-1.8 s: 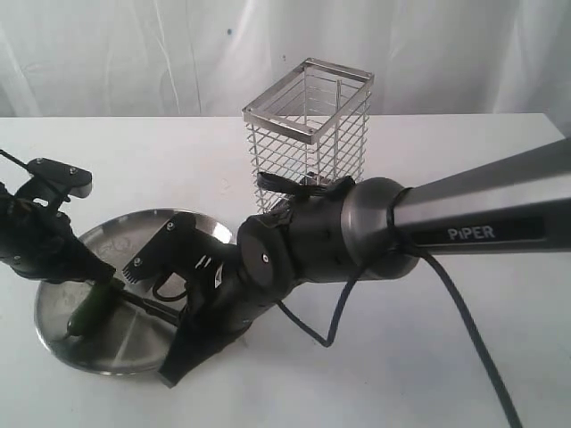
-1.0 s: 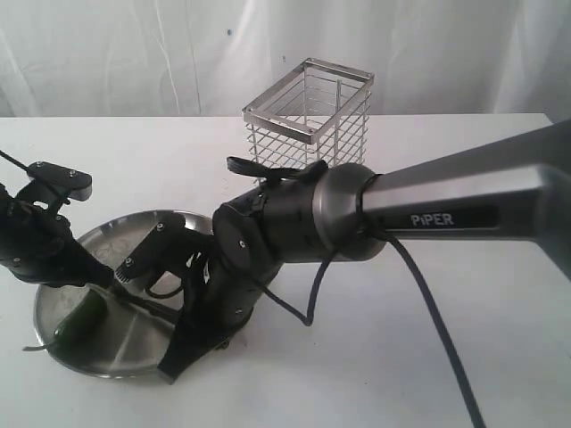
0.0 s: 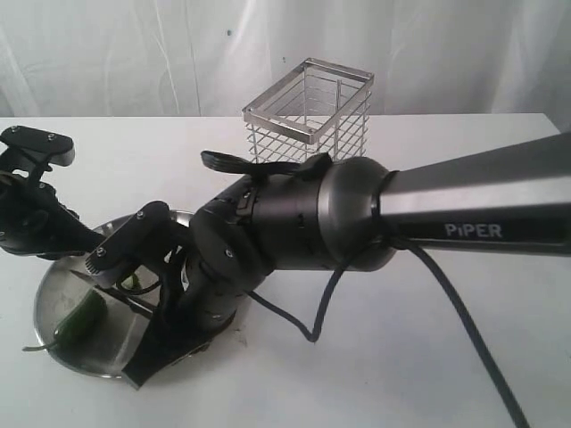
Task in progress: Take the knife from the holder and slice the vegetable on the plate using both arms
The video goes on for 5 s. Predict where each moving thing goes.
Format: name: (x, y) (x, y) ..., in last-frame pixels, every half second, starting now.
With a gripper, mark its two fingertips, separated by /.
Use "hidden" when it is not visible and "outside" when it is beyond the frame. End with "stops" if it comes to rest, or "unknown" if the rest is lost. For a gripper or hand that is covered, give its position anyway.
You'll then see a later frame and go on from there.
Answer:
black knife: (141, 306) (141, 310) (142, 314) (142, 315) (143, 314) (139, 325) (147, 320) (140, 328) (133, 336) stops
robot's right gripper: (172, 341)/(186, 326) (175, 348)/(188, 333) (180, 344)/(193, 329) (173, 350)/(186, 333) (170, 345)/(184, 328) (163, 360)/(178, 343) (169, 373)/(185, 358) (159, 381)/(178, 366) (162, 389)/(180, 375) stops

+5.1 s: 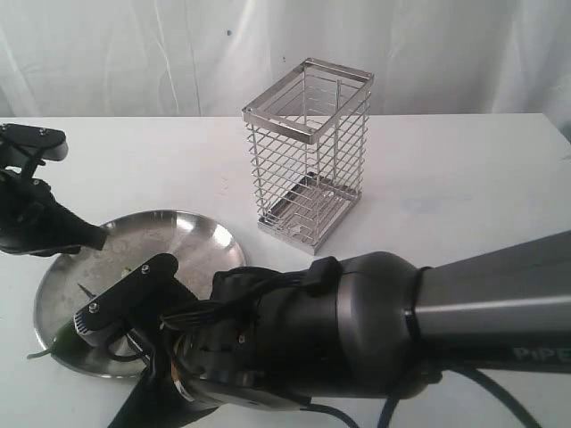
black knife: (133, 339) (130, 338) (134, 322) (133, 318) (133, 325) (127, 323) (128, 331) (127, 335) (127, 336) stops
robot's left gripper: (80, 245)/(84, 245) (101, 262)/(104, 262) (107, 260)/(110, 260) (107, 256)/(110, 257) (107, 253)/(110, 253) (107, 253)/(110, 253) (107, 253)/(110, 253) (105, 269)/(108, 269) (99, 292)/(102, 293) (101, 289)/(104, 290) (109, 314)/(111, 315)
robot's right gripper: (163, 391)/(181, 376) (161, 389)/(179, 374) (163, 368)/(180, 354) (158, 366)/(175, 351) (159, 376)/(176, 361) (153, 369)/(171, 355) (159, 385)/(176, 370) (157, 388)/(174, 373) stops

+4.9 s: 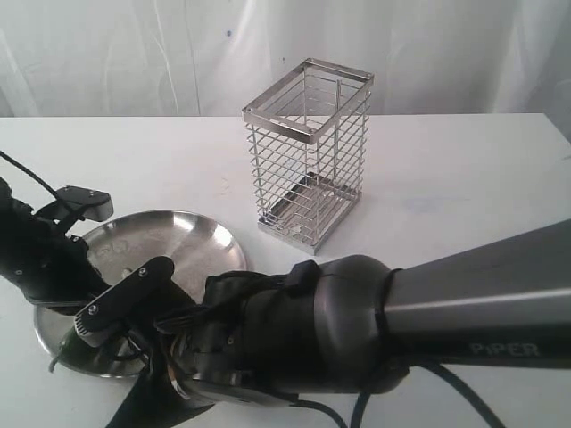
black knife: (129, 339) (132, 339) (134, 339) (132, 335) (131, 328) (130, 322) (134, 317) (156, 300) (178, 284) (180, 271) (177, 267)
cucumber end piece: (129, 276) (129, 276) (129, 276) hidden hidden hidden hidden hidden (142, 269) stops
robot's left gripper: (109, 319)/(112, 320) (96, 248)/(99, 249) (92, 274)/(94, 275) (94, 275)/(96, 276) (94, 275)/(96, 276) (85, 291)/(88, 292) (86, 293)/(89, 294) (85, 258)/(88, 258) (92, 257)/(95, 257) (96, 251)/(99, 251) (96, 238)/(99, 238)
robot's right gripper: (161, 390)/(178, 375) (159, 389)/(176, 374) (164, 397)/(180, 381) (166, 378)/(181, 361) (167, 379)/(181, 362) (170, 361)/(183, 344) (172, 363)/(185, 345) (224, 369)/(233, 350) (211, 320)/(225, 305) (196, 294)/(211, 285) (186, 302)/(201, 295)

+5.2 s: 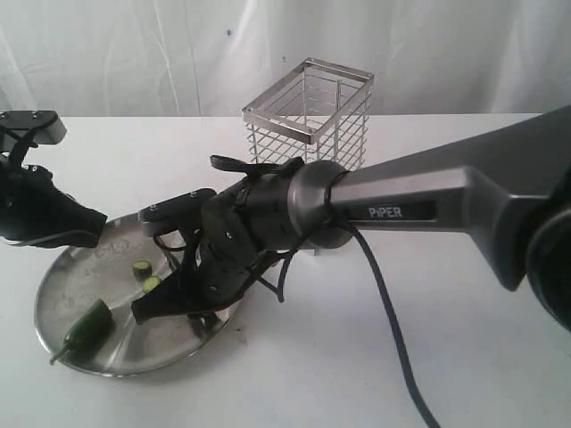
black knife: (177, 269) (156, 288) stops
cucumber slice: (153, 285) (137, 292) stops
robot's left gripper: (96, 238)/(100, 238) (75, 188)/(81, 188) outside outside outside outside outside outside outside outside outside
robot's right gripper: (189, 311)/(204, 304) (144, 260)/(190, 242) (133, 202)/(134, 201) (194, 129)/(195, 129) (349, 107)/(349, 107) (562, 285)/(562, 285) (568, 329)/(568, 329) stops

